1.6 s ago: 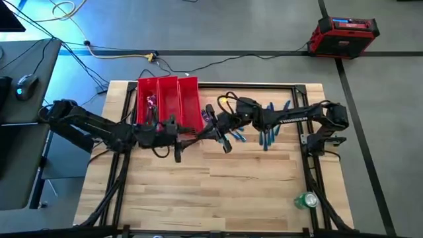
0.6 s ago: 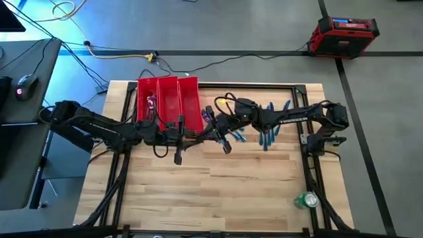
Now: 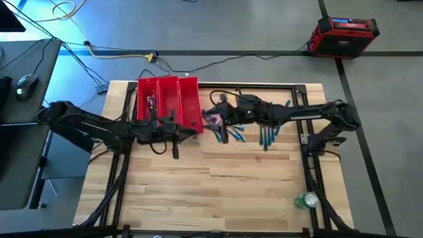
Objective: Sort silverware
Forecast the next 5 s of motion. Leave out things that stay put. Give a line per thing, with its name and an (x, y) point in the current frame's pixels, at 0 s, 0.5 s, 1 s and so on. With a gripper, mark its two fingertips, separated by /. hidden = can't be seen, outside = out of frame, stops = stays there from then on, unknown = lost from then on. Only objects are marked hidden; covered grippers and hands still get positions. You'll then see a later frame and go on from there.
iridescent fork: (194, 130) (182, 118) (169, 106) (170, 107) stops
iridescent fork: (229, 129) (229, 129) (229, 129) (229, 129) (229, 129) (229, 129) (229, 129) (230, 128) (231, 127) (231, 125) (230, 119)
left gripper: (196, 131)/(197, 133) (183, 119)/(184, 121) (169, 108)/(171, 110) (170, 106)/(172, 108) (170, 104)/(172, 107) (169, 102)/(170, 106) (167, 101)/(166, 105) (168, 104)/(167, 107) (169, 106)/(168, 109) (170, 108)/(169, 111) (171, 109)/(170, 112)
right gripper: (202, 115)/(203, 127) (209, 113)/(209, 126) (216, 111)/(214, 124) (216, 111)/(214, 124) (217, 112)/(215, 124) (220, 116)/(217, 128) (225, 122)/(220, 132) (228, 123)/(224, 131) (231, 125)/(229, 130) (233, 124)/(231, 127) (232, 118)/(230, 121)

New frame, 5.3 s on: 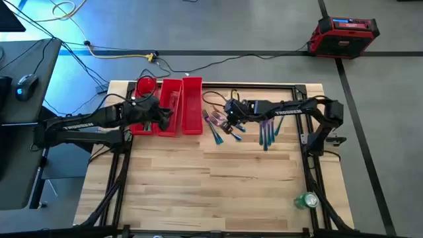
iridescent fork: (230, 119) (237, 119) (238, 119) (230, 109) (214, 115) (203, 122) (199, 124) (197, 121) (186, 111) (178, 102) (176, 104)
left gripper: (172, 111)/(172, 114) (174, 111)/(173, 114) (174, 111)/(173, 114) (174, 111)/(173, 114) (186, 115)/(186, 120) (197, 118)/(197, 125) (201, 121)/(201, 126) (199, 120)/(199, 122) (190, 112)/(190, 114) (179, 102)/(180, 104) (175, 101)/(177, 102)
right gripper: (231, 118)/(229, 121) (239, 119)/(237, 122) (241, 119)/(239, 122) (233, 110)/(231, 113) (213, 115)/(213, 118) (202, 122)/(202, 124) (199, 124)/(199, 127) (200, 120)/(200, 126) (207, 113)/(206, 124) (213, 110)/(213, 123) (214, 113)/(212, 124)

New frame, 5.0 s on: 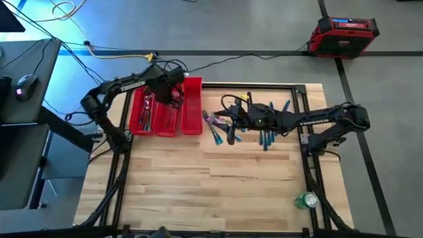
iridescent fork: (228, 122) (228, 122) (228, 122) (228, 122) (228, 122) (229, 121) (223, 112) (213, 114) (211, 118) stops
left gripper: (174, 101)/(177, 102) (174, 100)/(178, 101) (173, 99)/(179, 101) (162, 102)/(172, 105) (158, 118)/(168, 123) (155, 122)/(166, 127) (157, 118)/(169, 124) (164, 119)/(178, 120) (197, 131)/(204, 141) (199, 119)/(206, 131) (198, 106)/(205, 116)
right gripper: (214, 113)/(212, 124) (214, 113)/(212, 124) (215, 113)/(213, 124) (229, 115)/(224, 126) (231, 118)/(226, 126) (231, 120)/(229, 123) (223, 110)/(221, 112) (212, 111)/(211, 114) stops

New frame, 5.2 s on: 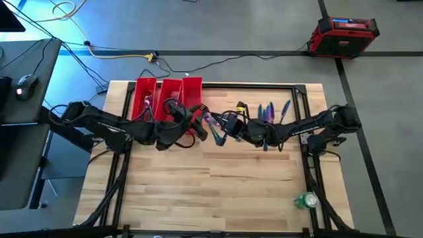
iridescent fork: (211, 119) (211, 120) (211, 124) (195, 120) (180, 116) (188, 140) (190, 153) (191, 161) (191, 160) (190, 160) (171, 163)
left gripper: (200, 105)/(206, 113) (204, 103)/(207, 108) (205, 110)/(206, 112) (191, 102)/(193, 105) (177, 95)/(179, 98) (168, 82)/(171, 85) (164, 118)/(174, 120) (180, 167)/(193, 167) (182, 162)/(192, 160) (184, 156)/(192, 153) (169, 157)/(176, 158)
right gripper: (211, 113)/(210, 116) (211, 114)/(210, 116) (211, 116)/(209, 119) (213, 112)/(209, 120) (215, 108)/(210, 122) (215, 108)/(210, 122) (215, 109)/(210, 122) (215, 109)/(210, 122) (222, 114)/(216, 126) (228, 119)/(222, 130) (228, 119)/(222, 130)

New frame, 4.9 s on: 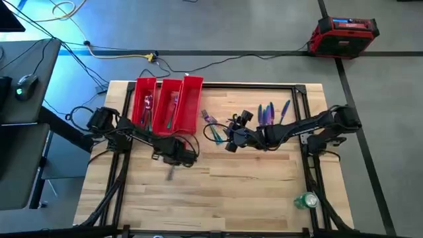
iridescent fork: (172, 163) (167, 163) (166, 162) (169, 159) (176, 154) (177, 153) (169, 162) (168, 160) (170, 154) (171, 135) (171, 114)
left gripper: (171, 157)/(177, 157) (163, 160)/(173, 159) (161, 162)/(171, 160) (167, 159)/(171, 157) (173, 154)/(176, 152) (174, 153)/(177, 151) (166, 157)/(169, 156) (166, 154)/(169, 153) (169, 148)/(172, 148) (170, 129)/(173, 130) (171, 108)/(175, 108)

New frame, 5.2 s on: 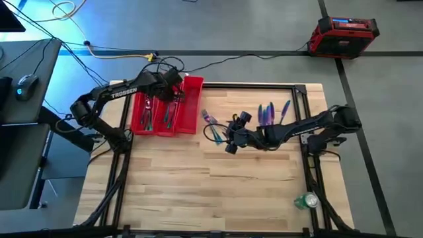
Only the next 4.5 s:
iridescent fork: (225, 128) (225, 128) (225, 128) (225, 128) (225, 128) (225, 128) (225, 128) (225, 127) (220, 119) (208, 125)
left gripper: (172, 99)/(175, 100) (171, 103)/(174, 104) (172, 105)/(176, 106) (171, 101)/(180, 103) (180, 107)/(191, 110) (174, 145)/(186, 147) (151, 142)/(163, 147) (148, 131)/(162, 138) (159, 132)/(171, 137) (186, 145)/(190, 153)
right gripper: (227, 121)/(222, 132) (227, 121)/(221, 132) (227, 121)/(221, 132) (227, 121)/(221, 132) (233, 123)/(228, 134) (233, 124)/(228, 134) (228, 125)/(223, 133) (226, 125)/(224, 128) (219, 116)/(218, 118) (204, 122)/(205, 124)

